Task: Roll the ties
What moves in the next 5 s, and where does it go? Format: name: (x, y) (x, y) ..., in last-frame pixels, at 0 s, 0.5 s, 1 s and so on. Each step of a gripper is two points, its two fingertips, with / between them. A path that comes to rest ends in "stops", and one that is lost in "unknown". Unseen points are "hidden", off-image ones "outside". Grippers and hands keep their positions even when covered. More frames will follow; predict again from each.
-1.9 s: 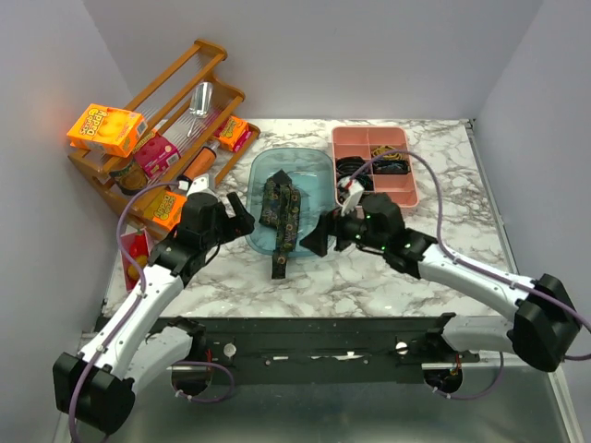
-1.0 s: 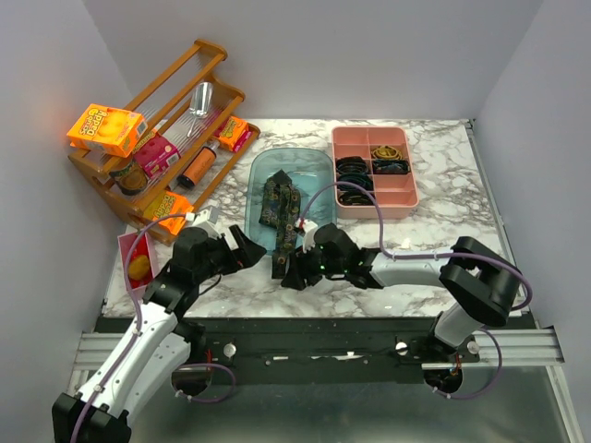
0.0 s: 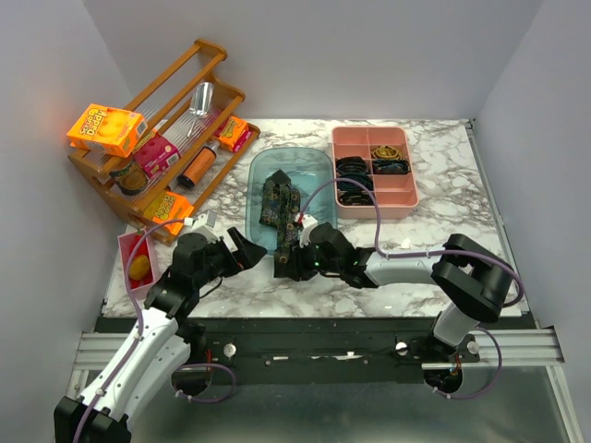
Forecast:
dark patterned tie: (282, 213) (281, 213) (280, 209) (281, 212) (281, 213) (281, 213) (281, 213) (281, 213) (281, 213) (281, 211) (277, 202)
robot's left gripper: (244, 256)/(265, 249) (243, 253)/(263, 247) (246, 261)/(261, 252) (249, 265)/(257, 256) (252, 270)/(260, 259) (256, 266)/(262, 258) (264, 275)/(272, 267) (265, 267)/(272, 261) (268, 262)/(271, 259) (267, 261)/(267, 261) (262, 222)/(262, 222)
robot's right gripper: (281, 271)/(284, 269) (271, 265)/(271, 265) (261, 253)/(261, 253) (272, 268)/(272, 268) (276, 264)/(276, 264) (275, 263)/(275, 263) (275, 262)/(275, 262) (274, 262)/(274, 262) (275, 262)/(275, 262) (274, 258)/(277, 261) (280, 235)/(292, 238)

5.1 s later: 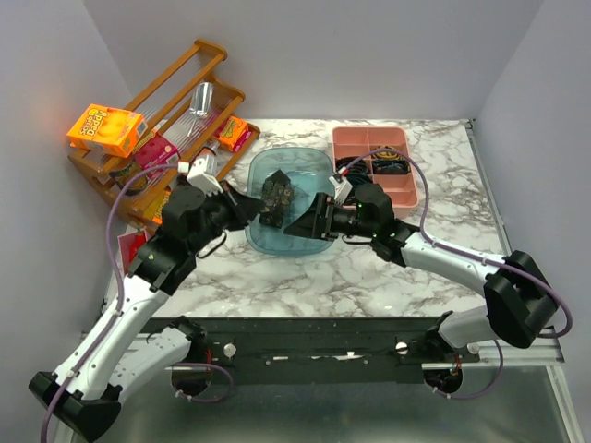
dark patterned tie: (275, 198) (265, 195) (255, 224) (249, 237) (248, 242) (248, 246) (243, 250) (233, 259) (225, 269) (272, 248) (354, 247)
robot's left gripper: (263, 201)/(263, 201) (244, 147)/(244, 147) (217, 183)/(217, 183) (195, 197)/(195, 197) (191, 210)/(191, 210) (184, 225)/(184, 225) (189, 233)/(189, 233) (172, 257)/(172, 257) (154, 284)/(154, 284) (178, 263)/(178, 263) (295, 185)/(295, 185)
robot's right gripper: (286, 229)/(300, 232) (289, 217)/(301, 224) (279, 224)/(290, 235) (271, 241)/(283, 254) (266, 249)/(277, 268) (264, 245)/(274, 266) (258, 240)/(266, 261) (255, 242)/(263, 260) (255, 250)/(255, 250) (281, 203)/(281, 203) (373, 205)/(373, 205)

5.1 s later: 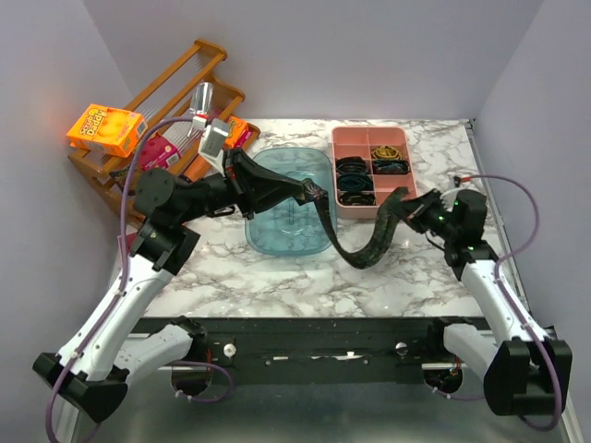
dark patterned tie: (372, 248) (388, 279) (380, 272) (375, 275) (370, 277) stops
clear blue plastic tub: (291, 201) (291, 201) (291, 201) (291, 201) (291, 201) (290, 200) (287, 189) (283, 169) stops
robot's left gripper: (302, 183)/(302, 183) (325, 210)/(325, 210) (307, 238)/(307, 238) (293, 257)/(293, 257) (273, 258)/(273, 258) (257, 264)/(257, 264) (250, 265)/(250, 265) (250, 265)/(250, 265) (240, 270)/(240, 270) (238, 267)/(238, 267) (244, 258)/(244, 258)
robot's right gripper: (392, 205)/(392, 205) (417, 233)/(417, 234) (408, 238)/(420, 254) (403, 244)/(418, 264) (388, 238)/(407, 252) (340, 250)/(349, 250) (294, 248)/(294, 248) (296, 219)/(296, 219) (314, 246)/(314, 246) (313, 279)/(313, 279) (315, 285)/(315, 285)

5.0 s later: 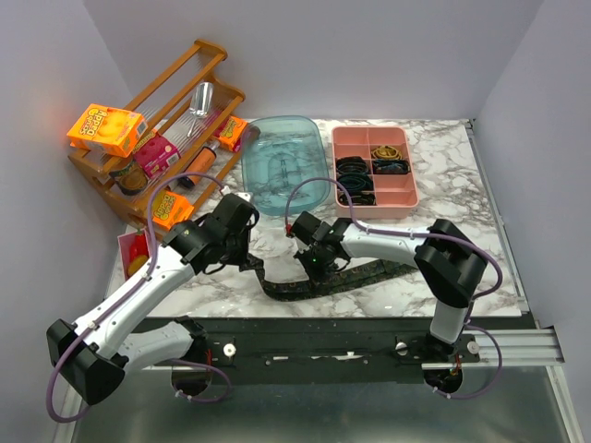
robot's left gripper: (245, 257)/(245, 257) (243, 254)/(243, 254) (237, 261)/(237, 261) (237, 265)/(237, 265) (238, 267)/(238, 267) (216, 253)/(242, 259) (211, 239)/(240, 238) (212, 241)/(240, 239) (210, 243)/(238, 241) (209, 251)/(236, 248) (236, 276)/(236, 276)
robot's right gripper: (316, 285)/(316, 285) (325, 272)/(325, 272) (332, 266)/(332, 266) (338, 265)/(338, 265) (325, 268)/(333, 261) (312, 281)/(329, 263) (292, 276)/(308, 254) (293, 278)/(305, 259) (297, 276)/(302, 267) (293, 278)/(304, 259) (290, 286)/(302, 263)

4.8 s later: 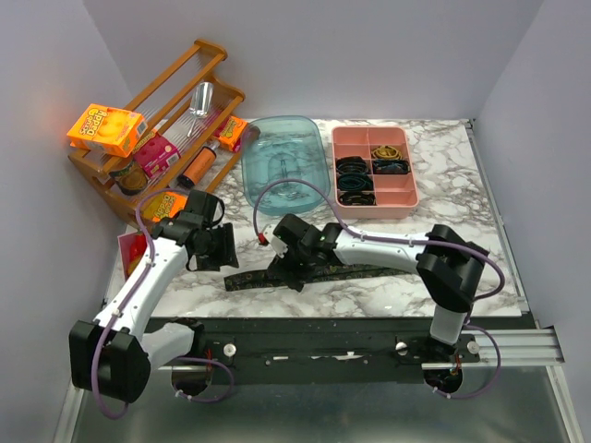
dark patterned tie: (367, 270) (367, 270) (367, 270) (367, 266) (371, 262) (375, 261) stops
robot's left gripper: (221, 267)/(237, 264) (240, 275)/(240, 275) (242, 273)/(242, 273) (235, 267)/(244, 263) (232, 251)/(249, 244) (228, 242)/(244, 234) (227, 257)/(239, 250) (234, 252)/(242, 246) (234, 254)/(241, 249) stops
robot's right gripper: (290, 286)/(302, 264) (288, 282)/(299, 260) (292, 284)/(300, 267) (293, 277)/(302, 263) (293, 265)/(305, 253) (293, 266)/(309, 252) (271, 260)/(285, 247) (256, 250)/(256, 250) (255, 254)/(255, 254) stops

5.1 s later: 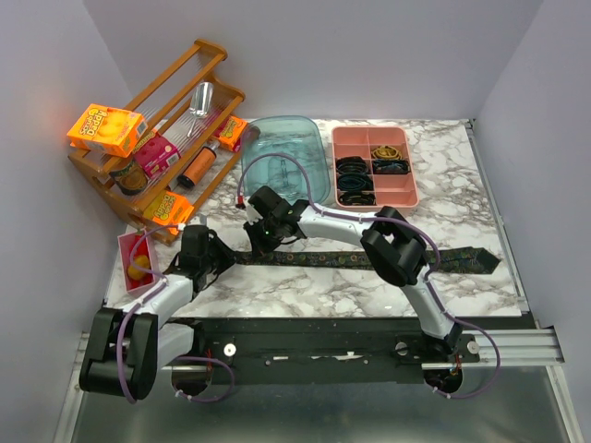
robot's left gripper: (238, 255)/(239, 254) (238, 247)/(238, 247) (244, 245)/(244, 245) (249, 244)/(249, 244) (252, 244)/(252, 244) (257, 246)/(257, 246) (269, 253)/(269, 253) (268, 254)/(280, 252) (266, 250)/(278, 248) (268, 259)/(269, 259) (269, 261)/(269, 261)
robot's right gripper: (254, 258)/(254, 258) (252, 258)/(252, 258) (251, 258)/(251, 258) (250, 258)/(250, 258) (254, 257)/(254, 257) (260, 245)/(260, 245) (281, 246)/(281, 246) (284, 248)/(284, 248) (277, 249)/(277, 249) (267, 248)/(267, 248) (272, 259)/(272, 259)

